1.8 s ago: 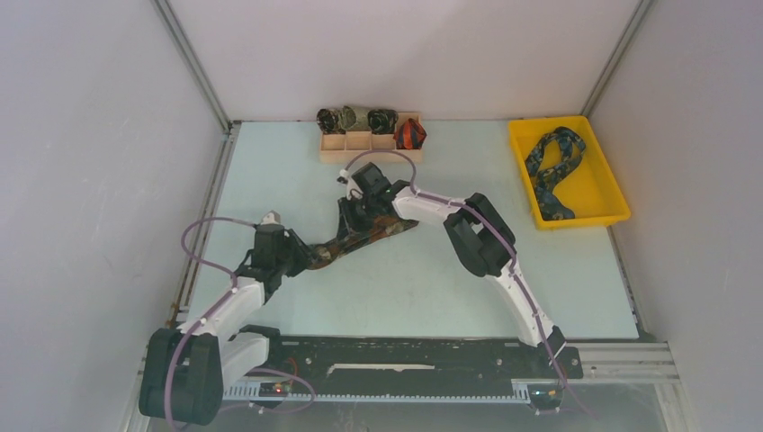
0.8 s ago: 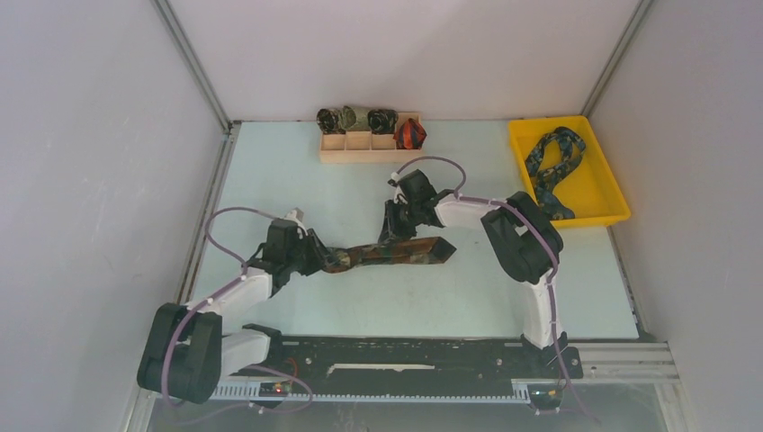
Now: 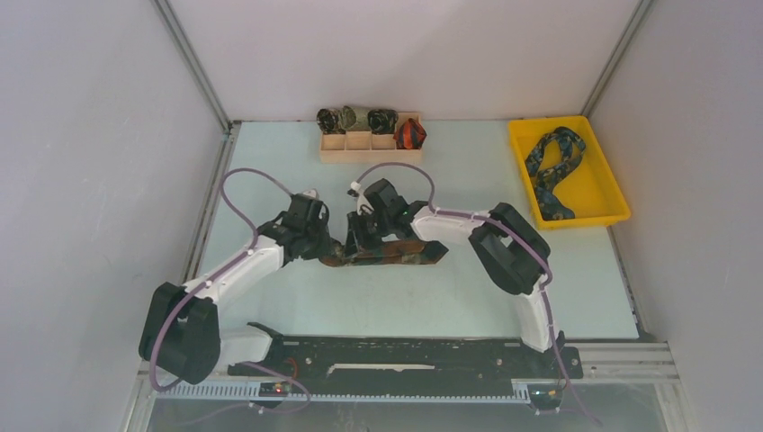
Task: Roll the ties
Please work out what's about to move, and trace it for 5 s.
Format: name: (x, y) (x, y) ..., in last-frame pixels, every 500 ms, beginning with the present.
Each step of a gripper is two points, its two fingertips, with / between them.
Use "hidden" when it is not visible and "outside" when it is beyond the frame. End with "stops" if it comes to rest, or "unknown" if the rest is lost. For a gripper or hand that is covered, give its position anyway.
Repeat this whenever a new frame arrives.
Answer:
robot's left gripper: (324, 252)/(332, 250) (318, 250)/(327, 249) (316, 249)/(325, 249) (329, 249)/(337, 251) (336, 250)/(350, 254) (352, 250)/(368, 253) (351, 245)/(371, 247) (312, 243)/(336, 239) (320, 255)/(344, 247) (329, 251)/(350, 244) (337, 254)/(355, 248)
robot's right gripper: (344, 256)/(346, 255) (344, 259)/(346, 259) (391, 217)/(394, 218) (401, 220)/(404, 220) (401, 220)/(404, 220) (401, 220)/(404, 221) (392, 223)/(396, 223) (378, 232)/(382, 232) (354, 240)/(360, 239) (358, 251)/(364, 250) (363, 249)/(368, 249)

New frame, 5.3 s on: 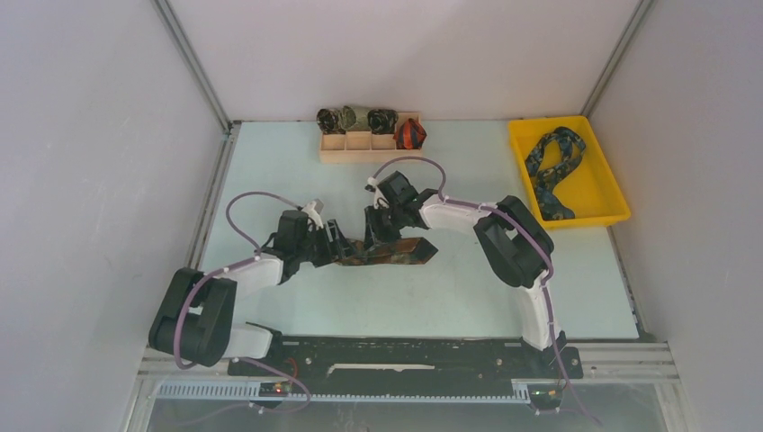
brown and green patterned tie: (384, 252) (389, 251) (385, 248) (372, 246) (361, 247) (356, 246) (359, 247) stops
robot's left gripper: (340, 256)/(356, 251) (348, 252)/(358, 249) (346, 248)/(355, 246) (334, 242)/(344, 241) (323, 239)/(334, 240) (325, 237)/(334, 240) (335, 237)/(346, 242) (346, 237)/(364, 244) (354, 238)/(377, 244) (338, 227)/(366, 231) (307, 238)/(335, 234)
robot's right gripper: (365, 250)/(369, 250) (368, 248)/(372, 248) (387, 238)/(391, 238) (393, 236)/(398, 236) (396, 235)/(400, 236) (403, 234)/(407, 234) (411, 230)/(416, 231) (411, 229)/(415, 230) (410, 229)/(414, 230) (395, 226)/(400, 226) (381, 229)/(389, 229)

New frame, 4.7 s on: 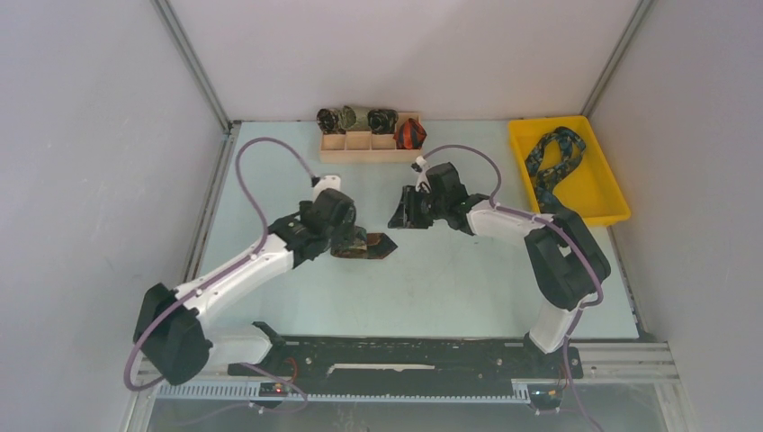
brown and green patterned tie: (361, 243) (361, 242) (362, 243) (362, 243) (363, 243) (361, 240) (352, 237) stops
robot's left gripper: (320, 231)/(347, 231) (307, 244)/(335, 237) (326, 243)/(351, 238) (332, 249)/(356, 244) (337, 247)/(359, 242) (343, 240)/(354, 238) (332, 236)/(344, 236) (326, 230)/(338, 232) (330, 228)/(343, 234) (334, 232)/(358, 242) (342, 235)/(369, 245)
robot's right gripper: (389, 225)/(396, 226) (367, 224)/(375, 223) (356, 233)/(363, 232) (360, 245)/(365, 244) (362, 244)/(366, 244) (367, 240)/(372, 240) (391, 236)/(396, 236) (396, 237)/(401, 237) stops

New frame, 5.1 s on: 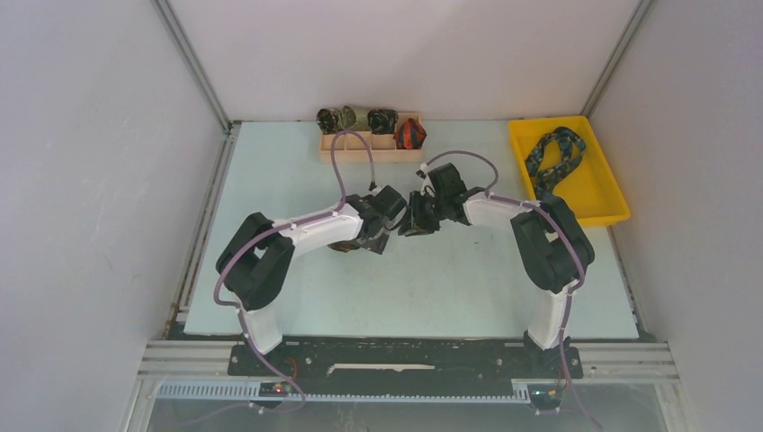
brown and green patterned tie: (348, 239) (349, 237) (350, 236) (349, 235) (345, 231) (341, 228) (339, 226) stops
robot's left gripper: (343, 235)/(370, 245) (340, 222)/(372, 230) (322, 232)/(355, 235) (324, 237)/(352, 234) (327, 233)/(348, 229) (330, 230)/(339, 228) (329, 229)/(336, 226) (329, 228)/(335, 225) (324, 230)/(338, 223) (312, 235)/(336, 221) (292, 239)/(318, 225)
robot's right gripper: (400, 232)/(405, 233) (390, 232)/(404, 234) (370, 230)/(387, 232) (360, 233)/(377, 238) (352, 232)/(368, 238) (347, 225)/(363, 231) (340, 221)/(356, 226) (338, 223)/(351, 227) (341, 225)/(347, 226) stops

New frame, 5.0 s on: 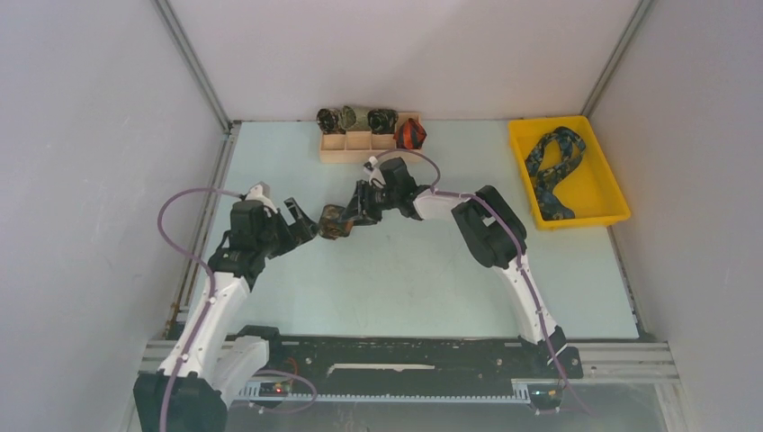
brown and green patterned tie: (336, 221) (335, 197) (345, 150) (361, 136) stops
robot's left gripper: (291, 240)/(318, 226) (270, 242)/(302, 231) (261, 245)/(294, 233) stops
robot's right gripper: (340, 221)/(346, 223) (341, 201)/(347, 204) (351, 150)/(357, 153) (366, 138)/(373, 140) (365, 138)/(371, 142) (362, 137)/(369, 140) (362, 135)/(370, 140) (363, 131)/(378, 141) (361, 130)/(370, 134) (358, 136)/(358, 137) (360, 141)/(360, 141)

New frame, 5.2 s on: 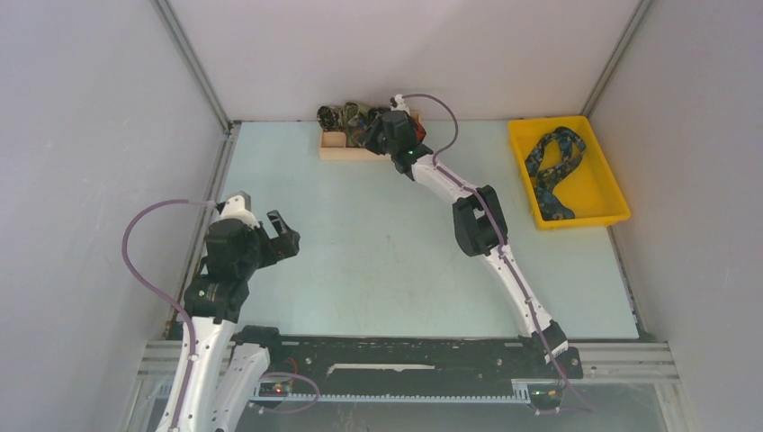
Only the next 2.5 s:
robot's right gripper: (359, 138)/(359, 138) (359, 140)/(359, 140) (352, 133)/(360, 137) (346, 93)/(361, 95) (397, 166)/(425, 159) (448, 231)/(477, 230)

